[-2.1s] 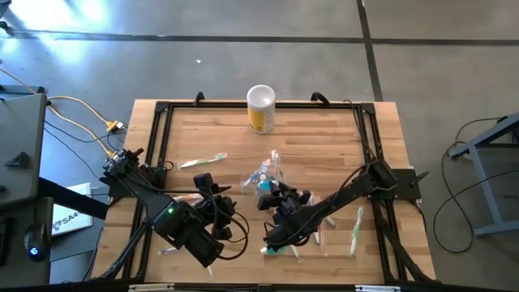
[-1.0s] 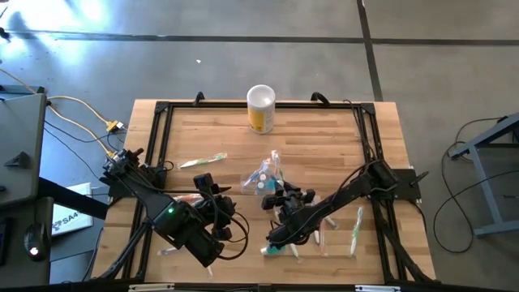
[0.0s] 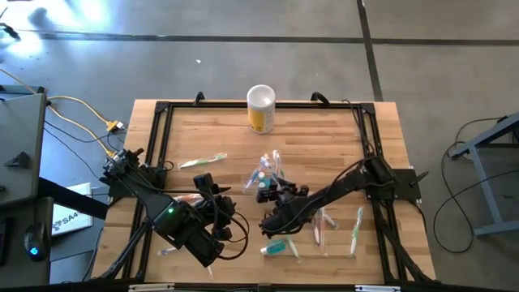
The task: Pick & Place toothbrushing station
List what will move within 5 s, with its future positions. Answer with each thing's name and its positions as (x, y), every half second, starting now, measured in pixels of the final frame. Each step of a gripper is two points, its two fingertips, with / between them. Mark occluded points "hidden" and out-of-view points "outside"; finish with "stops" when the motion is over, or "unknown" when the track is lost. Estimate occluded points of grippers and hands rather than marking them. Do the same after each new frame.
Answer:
robot's left gripper: (231, 187)/(236, 201) (231, 187)/(236, 202) (230, 188)/(235, 203) (230, 191)/(235, 205) (238, 205)/(242, 219) (244, 210)/(248, 224) (245, 211)/(248, 224) (247, 213)/(250, 227) stops
robot's right gripper: (278, 177)/(271, 177) (275, 174)/(269, 173) (274, 178)/(270, 178) (288, 196)/(288, 194) (323, 232)/(323, 231) (347, 215)/(347, 214) (346, 211)/(346, 211) (351, 224)/(358, 219) (357, 223)/(367, 219) (355, 222)/(365, 218) (353, 222)/(360, 219)

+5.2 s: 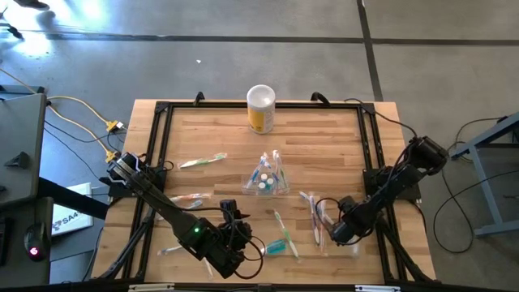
green wrapped toothbrush: (355, 231) (355, 230) (340, 231) (324, 234) (312, 237) (308, 235) (303, 232) (302, 232) (297, 232) (282, 228) (257, 212)
robot's left gripper: (250, 215)/(252, 229) (250, 215)/(252, 229) (255, 215)/(258, 228) (280, 222)/(281, 236) (304, 234)/(303, 249) (311, 226)/(311, 241) (310, 228)/(309, 243) (310, 233)/(310, 237) (308, 235)/(308, 236) (296, 227)/(296, 228) (263, 205)/(263, 206)
robot's right gripper: (352, 221)/(356, 219) (351, 216)/(351, 216) (345, 217)/(345, 217) (316, 229)/(316, 229) (308, 236)/(308, 236) (305, 232)/(305, 232) (303, 228)/(303, 228) (303, 230)/(303, 229) (302, 236)/(303, 231) (314, 245)/(316, 230) (325, 248)/(327, 232)

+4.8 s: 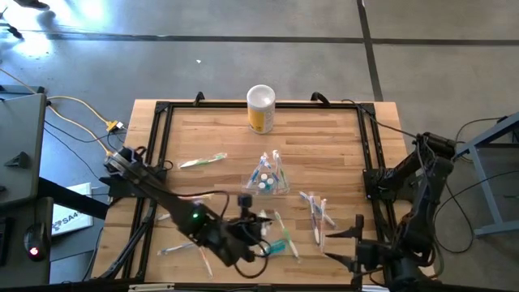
green wrapped toothbrush: (264, 223) (253, 199) (252, 184) (255, 177) stops
robot's left gripper: (273, 217)/(273, 218) (254, 192)/(255, 193) (258, 179)/(258, 179) (253, 174)/(254, 174) (256, 172)/(256, 173) (256, 173)/(257, 176) (254, 174)/(259, 182) (252, 169)/(257, 178) (220, 180)/(225, 189) (207, 189)/(211, 197) (204, 191)/(209, 200)
robot's right gripper: (324, 252)/(325, 235) (324, 239)/(326, 225) (319, 231)/(322, 217) (317, 231)/(320, 218) (317, 232)/(320, 219) (317, 232)/(320, 219) (317, 232)/(320, 219) (317, 232)/(320, 219) (316, 234)/(320, 221) (313, 232)/(316, 219) (312, 231)/(316, 219)

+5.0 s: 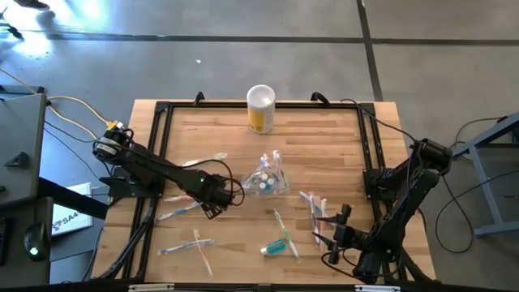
pink wrapped toothbrush: (187, 197) (187, 197) (186, 202) (202, 205) (230, 204) (259, 196) (270, 179) (263, 173) (258, 171) stops
blue wrapped toothbrush: (180, 211) (180, 211) (183, 217) (185, 222) stops
robot's left gripper: (204, 191)/(209, 200) (202, 192)/(207, 200) (202, 193)/(205, 200) (218, 195)/(218, 196) (242, 200)/(242, 201) (275, 195)/(275, 195) (282, 183)/(282, 184) (269, 179)/(269, 180) (262, 173)/(262, 174) (258, 178)/(259, 179) (256, 177)/(257, 182)

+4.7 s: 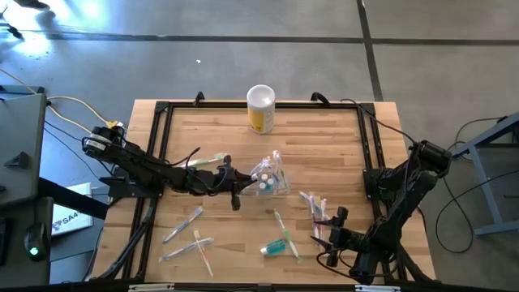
teal toothpaste tube: (273, 248) (273, 248) (273, 248) (273, 248) (273, 249) (274, 250) (275, 252) hidden hidden (277, 225) (276, 220)
robot's left gripper: (257, 179)/(257, 179) (256, 176)/(258, 185) (252, 176)/(254, 187) (237, 195)/(239, 208) (236, 201)/(238, 214) (236, 201)/(238, 215) (236, 201)/(238, 215) (237, 203)/(238, 217) (236, 204)/(237, 217) (245, 213)/(246, 226) (263, 216)/(263, 235)
robot's right gripper: (310, 235)/(314, 223) (310, 236)/(314, 223) (300, 260)/(297, 246) (285, 259)/(278, 248) (277, 251)/(271, 240) (279, 254)/(273, 241) (276, 258)/(269, 246) (273, 252)/(271, 249) (273, 235)/(272, 232) (274, 225)/(274, 221) (273, 221)/(273, 217)

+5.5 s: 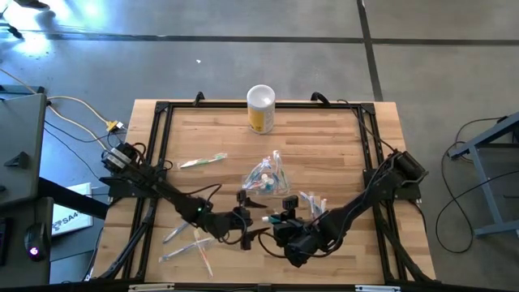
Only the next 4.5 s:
robot's left gripper: (268, 208)/(270, 228) (267, 208)/(269, 227) (267, 213)/(268, 222) (268, 215)/(268, 220) (268, 215)/(268, 220) (267, 214)/(268, 220) (267, 218)/(268, 224) (267, 223)/(267, 229) (267, 210)/(268, 216) (258, 185)/(260, 190)
robot's right gripper: (272, 220)/(272, 216) (272, 220)/(272, 216) (272, 220)/(272, 216) (272, 220)/(272, 216) (272, 222)/(272, 214) (278, 219)/(280, 205) (305, 223)/(307, 214) (330, 219)/(331, 219) (336, 210)/(337, 210) (336, 210)/(336, 210)

